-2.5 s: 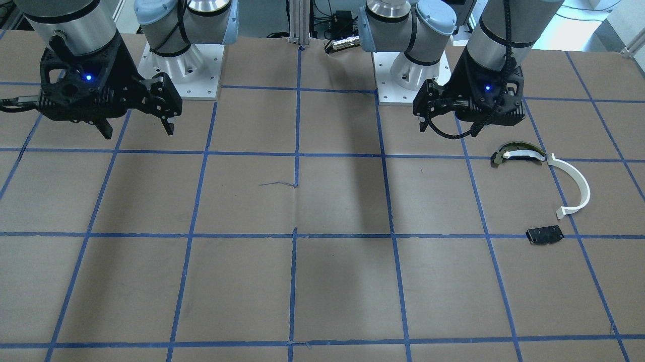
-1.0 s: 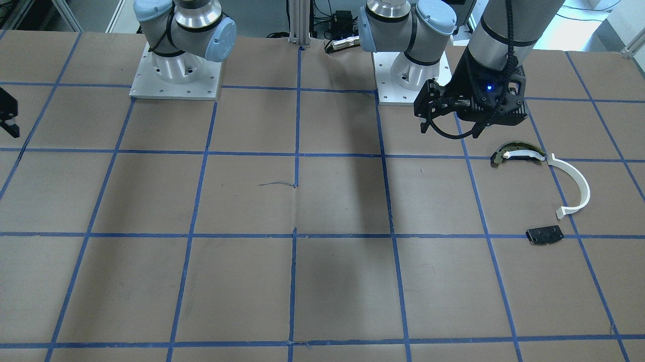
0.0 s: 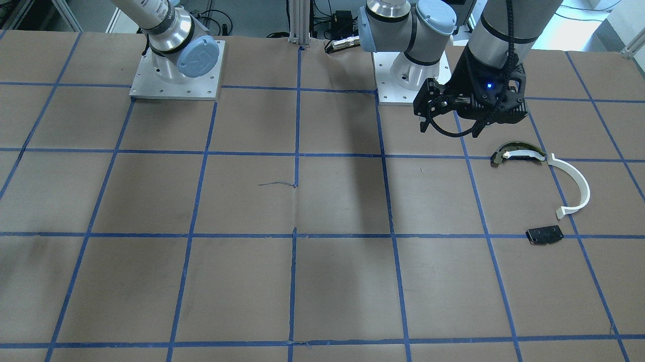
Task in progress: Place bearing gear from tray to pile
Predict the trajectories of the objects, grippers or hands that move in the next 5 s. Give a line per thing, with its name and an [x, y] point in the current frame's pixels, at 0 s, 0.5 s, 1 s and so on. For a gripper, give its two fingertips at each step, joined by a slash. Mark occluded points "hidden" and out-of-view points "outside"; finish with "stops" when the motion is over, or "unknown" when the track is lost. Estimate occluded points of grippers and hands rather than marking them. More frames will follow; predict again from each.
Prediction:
small black bearing gear: hidden hidden hidden hidden hidden hidden hidden hidden hidden [156, 150] [240, 165]
robot's right gripper: outside outside outside outside outside outside outside outside [27, 168]/[12, 174] [157, 149]/[143, 153] [270, 160]/[258, 161]

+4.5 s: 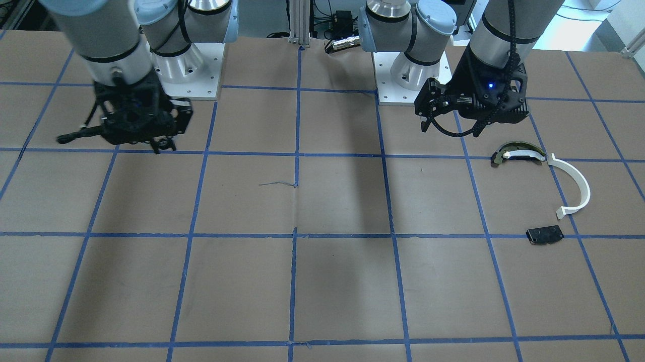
small black bearing gear: [156, 150] [244, 165] [286, 181] [300, 196] [311, 209] [311, 209] [311, 209] hidden hidden hidden hidden
robot's left gripper: [470, 135]/[424, 130] [468, 136]/[422, 131] [466, 140]/[420, 135] [468, 144]/[422, 139] [455, 162]/[411, 159] [392, 188]/[351, 182] [349, 207]/[313, 197] [338, 212]/[306, 200] [336, 208]/[305, 195] [332, 208]/[306, 197] [320, 205]/[315, 203]
robot's right gripper: [163, 149]/[149, 152] [273, 161]/[262, 163] [295, 174]/[283, 175] [278, 171]/[237, 175] [110, 160]/[51, 175] outside outside outside outside outside outside

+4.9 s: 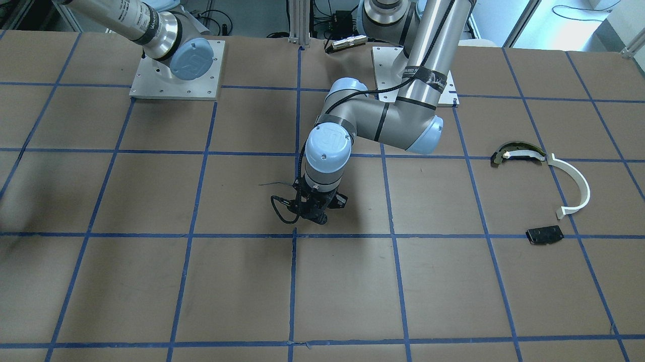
robot's left gripper: [321, 205]/[315, 202] [327, 208]/[322, 206] [432, 223]/[427, 221] [527, 196]/[522, 195] [542, 189]/[537, 188] [536, 195]/[531, 194] [543, 194]/[521, 189] [555, 199]/[524, 191] [562, 208]/[524, 198] [506, 216]/[466, 209] [415, 237]/[376, 228]
robot's right gripper: outside outside outside outside outside [76, 127]/[65, 135] [212, 151]/[200, 156] [296, 177]/[285, 180] [304, 176]/[277, 184] [248, 161]/[194, 171] [176, 137]/[117, 141]

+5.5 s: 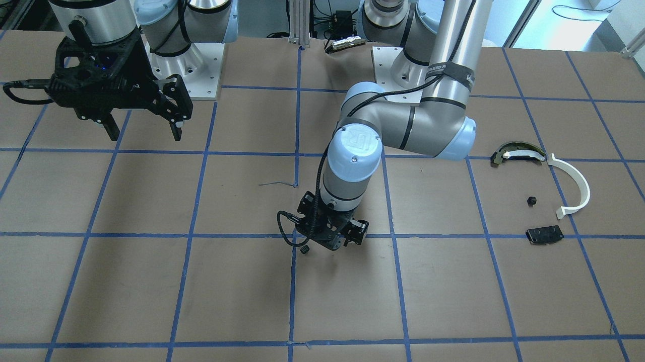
robot's left gripper: [348, 241]/[314, 224] [324, 250]/[294, 229] [321, 253]/[295, 234] [318, 254]/[295, 238] [309, 250]/[300, 244] [315, 251]/[311, 248] [396, 257]/[391, 254] [500, 241]/[494, 239] [570, 220]/[564, 219] [593, 203]/[587, 202] [572, 201]/[567, 200]
robot's right gripper: [177, 137]/[119, 138] [176, 138]/[119, 136] [180, 137]/[123, 135] [186, 136]/[131, 137] [188, 135]/[132, 135] [188, 133]/[133, 134] [190, 133]/[134, 134] [190, 132]/[135, 133] [188, 131]/[132, 133] [184, 130]/[127, 131] [184, 129]/[127, 130]

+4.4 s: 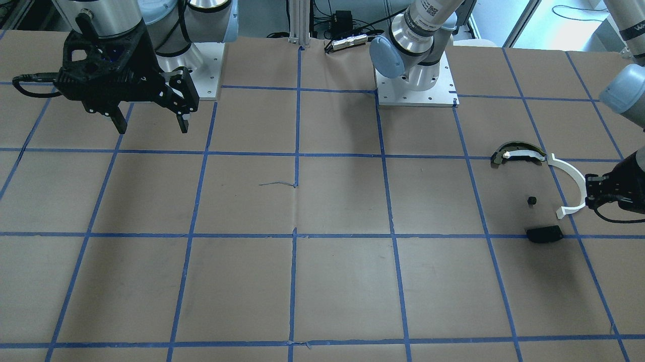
robot's left gripper: [591, 205]/[585, 204] [582, 201]/[577, 200] [555, 203]/[550, 202] [549, 204]/[544, 203] [544, 203]/[540, 202] [543, 201]/[539, 200] [544, 199]/[534, 198] [563, 201]/[538, 197] [582, 203]/[547, 200] [568, 195]/[526, 196] [523, 171]/[478, 174]

